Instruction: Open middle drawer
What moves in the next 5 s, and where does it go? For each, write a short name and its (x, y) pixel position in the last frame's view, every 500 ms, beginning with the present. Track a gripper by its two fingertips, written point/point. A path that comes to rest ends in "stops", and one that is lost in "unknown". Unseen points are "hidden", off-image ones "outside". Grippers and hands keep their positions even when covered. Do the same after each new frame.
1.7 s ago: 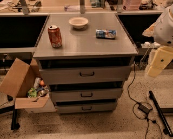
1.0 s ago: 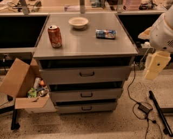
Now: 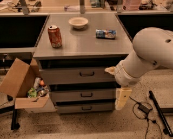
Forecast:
robot gripper: (105, 70)/(118, 109) (108, 75)/(120, 112) (112, 84)/(123, 117) (113, 93)/(124, 122) (112, 95)/(123, 122) (110, 93)/(121, 118) (107, 88)/(117, 112) (104, 85)/(114, 108) (103, 86)/(110, 104) (102, 87)/(106, 99) (103, 90)/(105, 98)

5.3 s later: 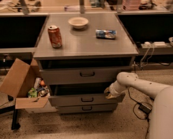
grey drawer with black handle: (86, 95) (86, 95) (86, 95) (86, 95) (86, 95) (86, 95) (86, 95) (87, 97) (87, 99) (87, 100) (87, 101)
robot gripper: (104, 92)/(106, 97) (104, 92)/(106, 97) (104, 92)/(106, 97) (103, 88)/(109, 102) (103, 84)/(113, 108) (101, 89)/(110, 112) (99, 93)/(108, 115) (99, 96)/(103, 109) (99, 99)/(102, 107) (100, 101)/(102, 107) (100, 103)/(102, 108)

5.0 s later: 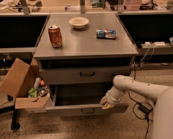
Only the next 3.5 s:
grey drawer with black handle: (87, 101) (87, 102) (87, 102) (87, 102) (87, 102) (87, 103) (88, 107) (88, 108)
robot gripper: (100, 103)/(102, 108) (100, 104)/(103, 110) (99, 101)/(107, 116) (97, 100)/(109, 122) (97, 105)/(105, 122) (97, 107)/(103, 120) (98, 113)/(105, 123) (99, 112)/(113, 130)

